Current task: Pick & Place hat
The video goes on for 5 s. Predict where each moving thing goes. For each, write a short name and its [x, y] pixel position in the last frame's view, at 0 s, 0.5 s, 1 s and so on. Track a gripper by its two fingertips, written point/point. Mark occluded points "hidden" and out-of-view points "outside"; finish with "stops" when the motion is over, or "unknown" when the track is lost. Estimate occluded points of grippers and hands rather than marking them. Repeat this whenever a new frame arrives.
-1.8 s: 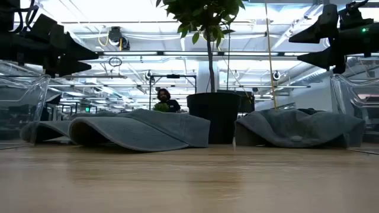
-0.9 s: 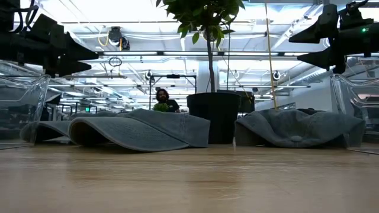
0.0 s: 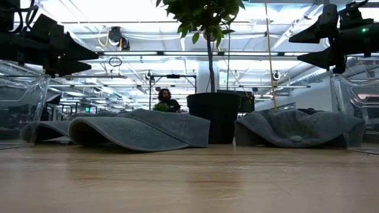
robot's right gripper: [287, 52]/[295, 67] [287, 51]/[295, 66] [287, 49]/[296, 65] [287, 51]/[297, 66] [284, 48]/[292, 54] [278, 20]/[288, 24] [283, 18]/[288, 22] [289, 34]/[298, 39] [297, 45]/[303, 44] [302, 77]/[310, 75] [304, 106]/[307, 100]

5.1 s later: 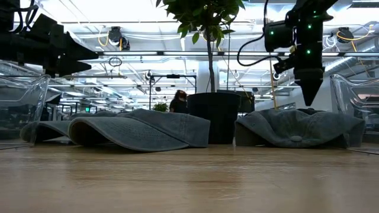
black baseball cap: [307, 125] [307, 125] [307, 125] [311, 118] [311, 94] [304, 68] [292, 41] [281, 16] [274, 2] hidden hidden
robot's right gripper: [306, 109]/[307, 103] [312, 121]/[312, 114] [309, 120]/[309, 116] [326, 108]/[325, 108] [318, 70]/[318, 70] [301, 41]/[301, 41] [292, 19]/[292, 19] outside outside outside outside

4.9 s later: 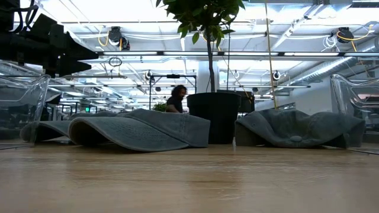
black baseball cap: hidden hidden hidden hidden hidden hidden [347, 3] [351, 17] [353, 36] [354, 52] [356, 67]

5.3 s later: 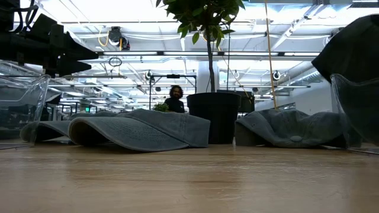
robot's right gripper: outside outside/[374, 9] [350, 2]/outside outside outside outside outside outside outside outside outside

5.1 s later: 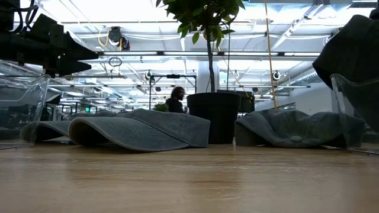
robot's right gripper: outside outside outside outside outside outside [231, 14]/[241, 14] [222, 37]/[229, 43] [213, 68]/[219, 74] [205, 88]/[213, 95] [209, 100]/[219, 105]

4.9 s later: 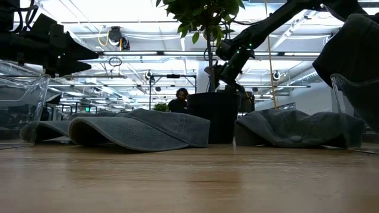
black baseball cap: hidden hidden hidden hidden hidden [205, 112] [210, 98] [213, 71] [210, 45] hidden hidden
robot's right gripper: [209, 98]/[219, 103] [205, 115]/[215, 118] [208, 126]/[219, 127] [207, 126]/[213, 129] [207, 124]/[207, 124] [205, 92]/[205, 92] [208, 72]/[208, 72] [216, 42]/[216, 42] outside outside outside

